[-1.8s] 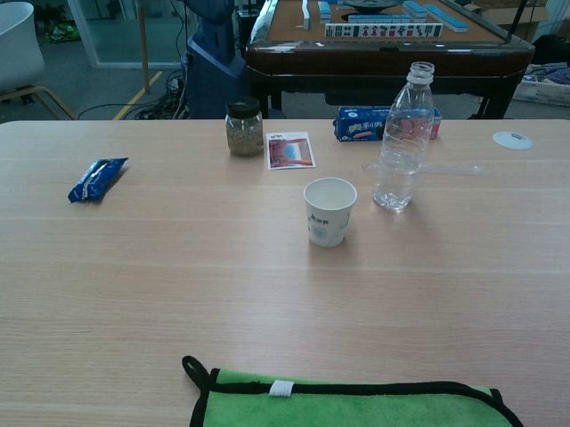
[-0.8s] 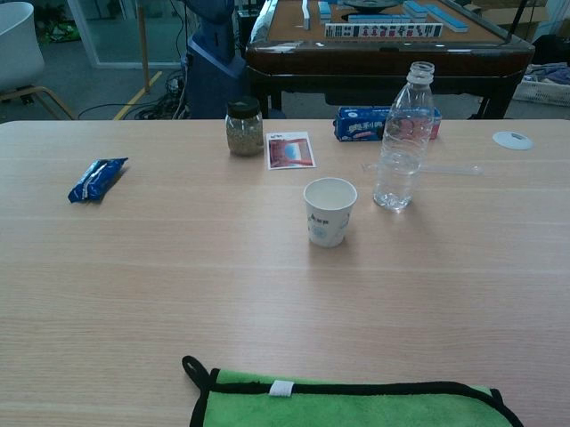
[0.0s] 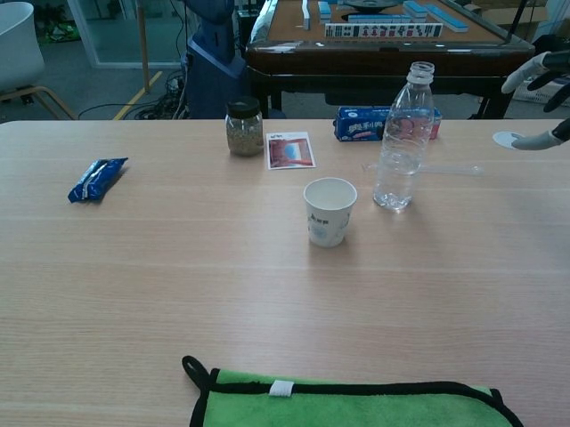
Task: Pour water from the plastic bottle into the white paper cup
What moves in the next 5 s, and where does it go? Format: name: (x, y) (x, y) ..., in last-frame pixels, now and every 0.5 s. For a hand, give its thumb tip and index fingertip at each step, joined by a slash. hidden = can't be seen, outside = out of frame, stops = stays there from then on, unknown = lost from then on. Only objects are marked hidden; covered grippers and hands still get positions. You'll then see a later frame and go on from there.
clear plastic bottle: (403, 142) (403, 142) (403, 142) (401, 143) (398, 144) (387, 146) (381, 148) (378, 149) (377, 150) (383, 148) (394, 141)
five-fingered robot hand: (514, 144)/(503, 91) (477, 158)/(464, 104) (436, 170)/(423, 121) (419, 175)/(406, 128) (401, 181)/(390, 135) (385, 189)/(373, 143) (378, 190)/(366, 145) (370, 190)/(360, 147) (369, 184)/(361, 149) (375, 180)/(368, 145) (395, 176)/(380, 138)

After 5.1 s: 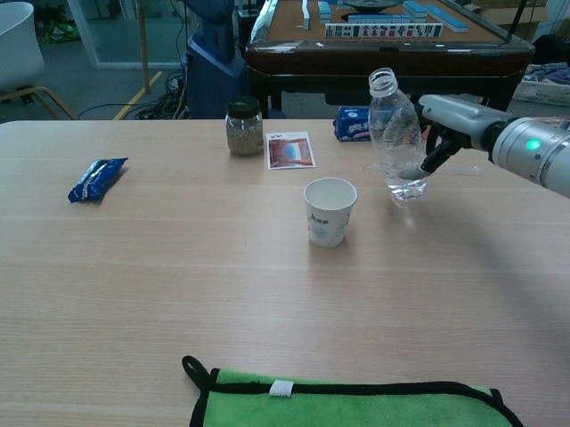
clear plastic bottle: (396, 140) (400, 145) (382, 150) (379, 154) (379, 156) (380, 152) (390, 148) (398, 145) (406, 142) stops
five-fingered robot hand: (399, 175)/(382, 137) (411, 177)/(386, 138) (397, 178)/(367, 142) (400, 177)/(363, 143) (407, 174)/(367, 148) (413, 165)/(371, 142) (428, 157)/(383, 136) (437, 153)/(391, 133) (446, 148)/(399, 129) (451, 147)/(404, 128) (449, 153)/(403, 130)

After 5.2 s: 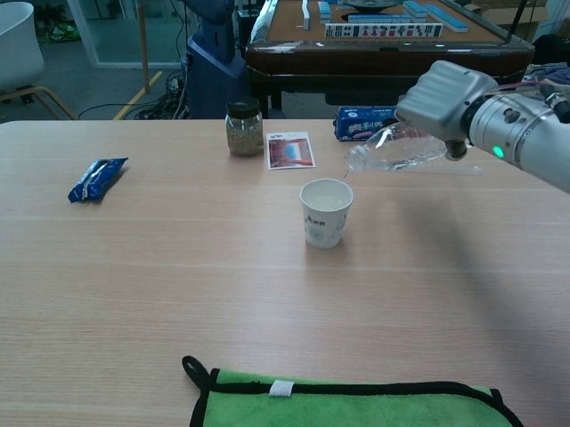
clear plastic bottle: (409, 147) (402, 153) (393, 150) (409, 155) (419, 167) (431, 176) stops
five-fingered robot hand: (447, 157)/(402, 132) (419, 181)/(385, 145) (397, 189)/(380, 149) (402, 196)/(392, 155) (410, 206)/(400, 165) (421, 219)/(412, 166) (440, 215)/(419, 159) (476, 208)/(445, 145) (536, 204)/(493, 133) outside outside

